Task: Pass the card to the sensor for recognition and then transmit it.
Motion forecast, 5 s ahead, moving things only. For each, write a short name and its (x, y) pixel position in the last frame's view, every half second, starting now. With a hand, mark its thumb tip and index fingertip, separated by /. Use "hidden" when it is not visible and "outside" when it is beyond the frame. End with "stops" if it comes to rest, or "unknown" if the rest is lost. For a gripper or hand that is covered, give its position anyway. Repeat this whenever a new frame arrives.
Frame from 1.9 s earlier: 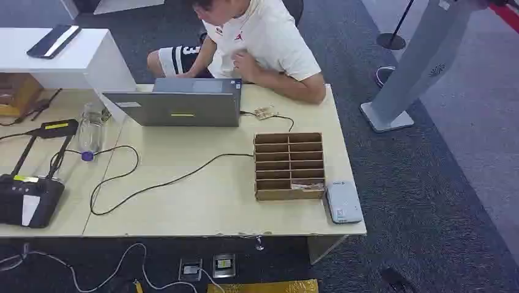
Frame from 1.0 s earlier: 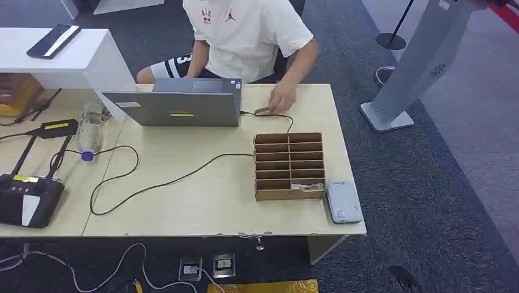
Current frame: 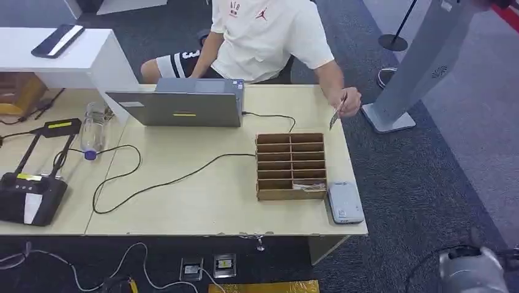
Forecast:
beige patterned card: (337, 114) (367, 89) (397, 65) (384, 53) (371, 64) (371, 88) (385, 89) (382, 105) (374, 135) (367, 167) (366, 179)
human hand on the right: (341, 104)/(345, 98) (367, 83)/(373, 76) (394, 62)/(401, 54) (375, 47)/(384, 42) (359, 56)/(368, 54) (354, 83)/(362, 84) (333, 85)/(341, 84) (319, 119)/(326, 120) (322, 132)/(329, 132) (327, 137)/(335, 135) (332, 142)/(338, 137)
five-fingered robot hand: outside outside outside outside (400, 79)/(417, 22) (382, 90)/(389, 45) (386, 91)/(382, 76) (381, 108)/(375, 100) (374, 139)/(370, 130) (367, 172)/(365, 162) (366, 184)/(363, 175)

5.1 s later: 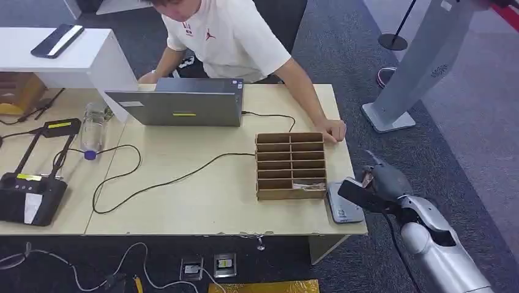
beige patterned card: (366, 180) (362, 193) (361, 191) (360, 189) (363, 178) (384, 127) (389, 78) (347, 83) (296, 87) (276, 98) (273, 102)
human hand on the right: (333, 142)/(338, 138) (327, 146)/(332, 142) (326, 143)/(333, 141) (325, 141)/(334, 140) (324, 139)/(333, 139) (331, 132)/(336, 137) (361, 101)/(369, 105) (333, 85)/(343, 81) (293, 84)/(298, 88) (282, 95)/(282, 102) (279, 97)/(280, 104)
five-fingered robot hand: (366, 185)/(363, 176) (362, 197)/(358, 189) (361, 195)/(357, 187) (360, 193)/(356, 185) (363, 182)/(359, 174) (383, 132)/(380, 124) (387, 83)/(382, 75) (352, 90)/(349, 78) (330, 97)/(338, 71) (318, 103)/(335, 62) (314, 136)/(327, 83)

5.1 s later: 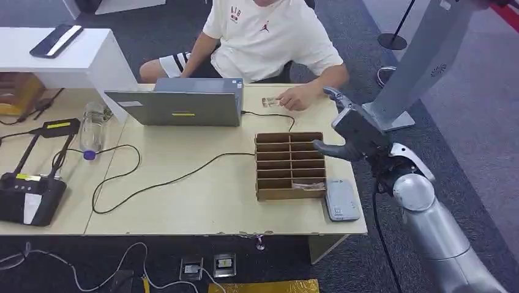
five-fingered robot hand: (314, 143)/(325, 89) (315, 175)/(324, 124) (313, 189)/(320, 139) (311, 198)/(316, 150) (307, 207)/(312, 160) (305, 214)/(308, 167) (305, 214)/(308, 168) (307, 209)/(311, 165) (308, 205)/(312, 162) (307, 199)/(308, 174) (308, 196)/(307, 189)

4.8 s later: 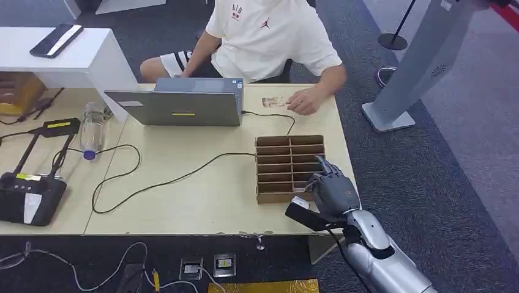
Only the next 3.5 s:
brown patterned card: (309, 189) (310, 191) (337, 125) (363, 60) (339, 63) (315, 79) (307, 109) (319, 146)
human hand on the right: (286, 103)/(289, 108) (287, 102)/(288, 107) (309, 76)/(323, 84) (330, 49)/(358, 62) (337, 59)/(346, 66) (311, 75)/(315, 80) (310, 99)/(307, 107) (326, 134)/(321, 142)
five-fingered robot hand: (308, 196)/(307, 189) (308, 197)/(307, 190) (335, 132)/(334, 123) (362, 66)/(362, 55) (337, 72)/(341, 58) (327, 87)/(337, 46) (363, 86)/(379, 44) (481, 112)/(503, 87)

